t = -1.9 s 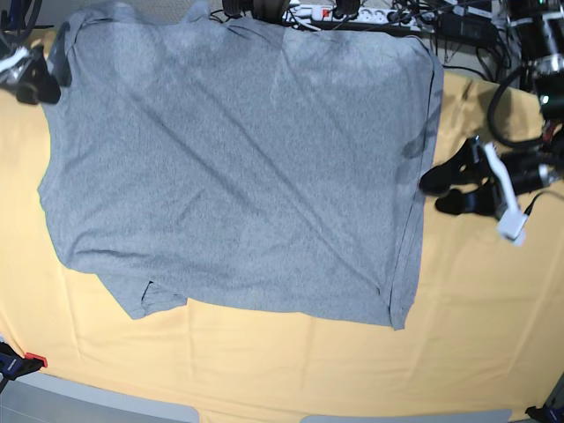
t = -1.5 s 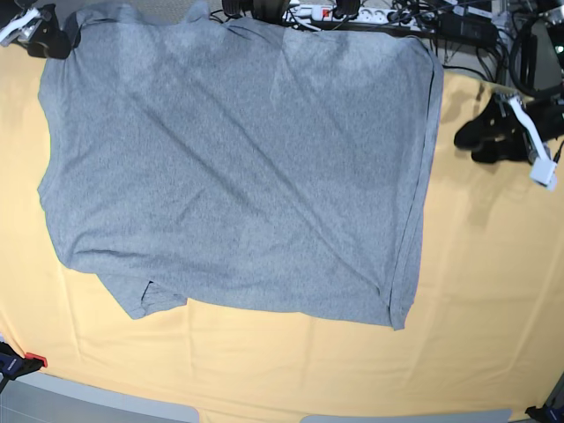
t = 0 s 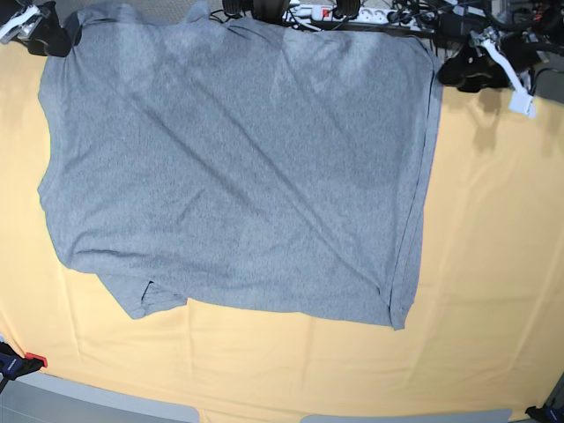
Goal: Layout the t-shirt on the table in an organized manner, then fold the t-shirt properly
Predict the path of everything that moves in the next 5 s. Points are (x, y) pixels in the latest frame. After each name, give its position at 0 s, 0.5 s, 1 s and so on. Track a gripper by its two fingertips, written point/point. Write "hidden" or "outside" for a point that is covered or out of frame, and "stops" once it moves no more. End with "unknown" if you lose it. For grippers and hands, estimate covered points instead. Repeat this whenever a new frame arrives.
robot's left gripper: (459, 85)/(442, 77) (420, 72)/(408, 65) (425, 94)/(423, 93) (423, 126)/(421, 125) (419, 121)/(418, 120) (419, 121)/(418, 120) (419, 121)/(418, 120) (419, 121)/(418, 120) (419, 121)/(418, 120) (420, 122)/(419, 121) (428, 123)/(427, 122)
robot's right gripper: (65, 56)/(48, 59) (65, 56)/(48, 59) (70, 46)/(53, 49) (71, 46)/(54, 49) (75, 49)/(55, 52) (68, 49)/(47, 51) (81, 48)/(60, 51) (81, 44)/(65, 43) (95, 46)/(89, 47) (73, 50)/(71, 51) (73, 50)/(71, 51)

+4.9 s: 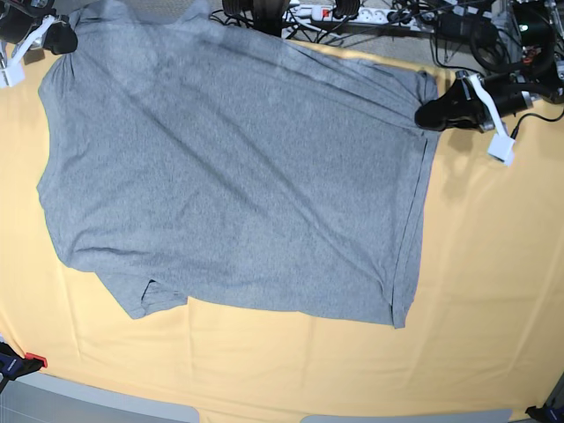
grey t-shirt: (234, 167) (234, 168) (234, 168) (234, 168) (234, 170) (231, 168) (229, 163) (231, 159) (232, 156) (227, 166) (229, 172)
robot's left gripper: (423, 121)/(422, 120) (433, 125)/(432, 124) (433, 121)/(431, 120) (428, 121)/(427, 120) (439, 124)/(438, 122) (422, 97)/(421, 94) (422, 63)/(421, 60) (428, 46)/(427, 43) (427, 37)/(426, 34) (414, 82)/(413, 79) (404, 121)/(403, 119)
robot's right gripper: (73, 50)/(71, 51) (84, 52)/(74, 54) (80, 54)/(78, 55) (82, 72)/(80, 73) (66, 72)/(63, 73) (50, 77)/(48, 78) (46, 73)/(44, 74) (49, 69)/(46, 70) (48, 71)/(46, 73) (46, 101)/(43, 102) (56, 127)/(53, 128)

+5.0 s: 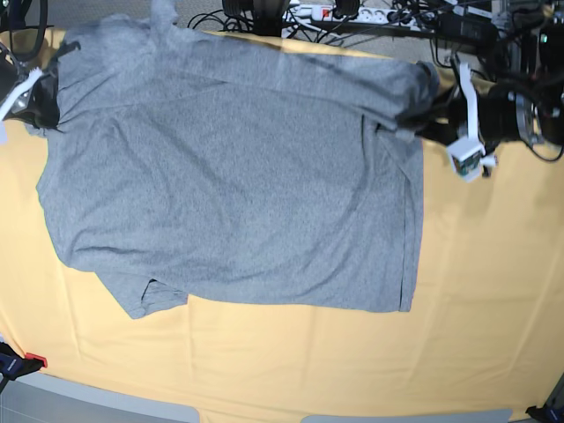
grey t-shirt: (229, 172) (229, 184) (229, 187) (229, 187) (229, 187) (229, 187) (229, 187) (229, 189) (237, 198) (240, 202) (241, 203)
robot's left gripper: (404, 121)/(403, 119) (417, 171)/(416, 168) (421, 180)/(420, 178) stops
robot's right gripper: (56, 127)/(53, 128) (47, 142)/(45, 143) (44, 143)/(40, 144) (41, 120)/(23, 124) (78, 77)/(61, 78) (111, 64)/(96, 67) (108, 69)/(107, 69) (101, 85)/(100, 86) (90, 158)/(89, 158) (123, 196)/(121, 197) (100, 218)/(99, 218)

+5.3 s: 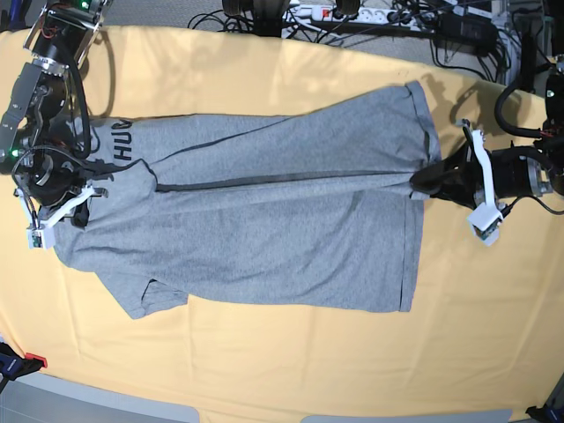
grey t-shirt: (241, 204) (237, 207) (233, 210) (233, 211) (233, 211) (233, 211) (232, 211) (231, 210) (234, 210) (234, 206) (241, 189)
robot's left gripper: (418, 185)/(417, 182) (449, 265)/(424, 231) (451, 241)/(427, 210) (478, 218)/(449, 196) (518, 197)/(488, 183) (486, 171)/(458, 167) (466, 160)/(439, 166) (370, 146)/(350, 137) (398, 148)/(396, 147) (399, 140)/(398, 139) (428, 134)/(427, 133)
robot's right gripper: (86, 229)/(84, 229) (84, 238)/(60, 238) (62, 178)/(41, 182) (39, 140)/(18, 138) (65, 138)/(48, 136) (68, 135)/(62, 134) (73, 137)/(56, 136) (74, 137)/(58, 136) (72, 136)/(61, 136) (58, 135)/(55, 135) (62, 109)/(59, 109)

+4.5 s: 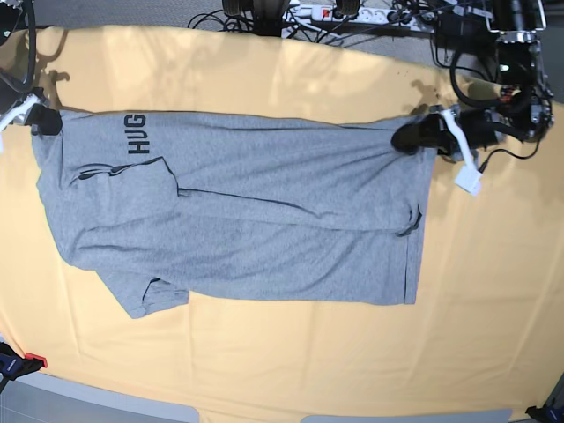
grey t-shirt: (234, 206) (241, 189) (247, 172) (251, 160) (252, 156) (252, 151) stops
robot's left gripper: (399, 140)/(398, 139) (428, 134)/(427, 133) (442, 104)/(441, 103) (443, 100)/(442, 99) (442, 106)/(441, 105) (444, 87)/(443, 86) (456, 119)/(438, 100) (522, 201)/(498, 177) (516, 221)/(498, 225) (458, 244)/(440, 252) (404, 237)/(404, 237)
robot's right gripper: (58, 135)/(55, 135) (62, 109)/(59, 109) (66, 86)/(63, 87) (75, 62)/(72, 63) (81, 52)/(78, 53) (81, 51)/(78, 52) (78, 51)/(60, 57) (25, 80)/(6, 87) (26, 80)/(7, 86) (26, 80)/(7, 86) (28, 94)/(9, 101)

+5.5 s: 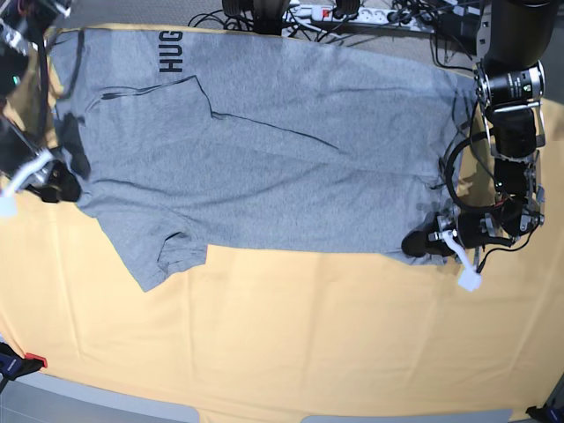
grey t-shirt: (253, 147) (257, 150) (257, 150) (257, 150) (258, 151) (261, 164) (265, 180) (265, 183) (263, 171) stops
robot's left gripper: (409, 245)/(408, 245) (416, 252)/(415, 252) (407, 252)/(406, 252) (406, 252)/(405, 253) (406, 254)/(405, 254) (415, 307)/(414, 307) (400, 280)/(399, 280) (385, 253)/(385, 253) (404, 250)/(403, 250) (426, 249)/(426, 249) (418, 247)/(417, 247)
robot's right gripper: (76, 201)/(59, 205) (114, 243)/(99, 243) (123, 243)/(104, 241) (145, 242)/(131, 238) (137, 250)/(136, 250) (122, 297)/(121, 297) (134, 289)/(133, 289) (132, 240)/(131, 240) (109, 227)/(108, 227) (110, 223)/(109, 223) (109, 217)/(108, 218)

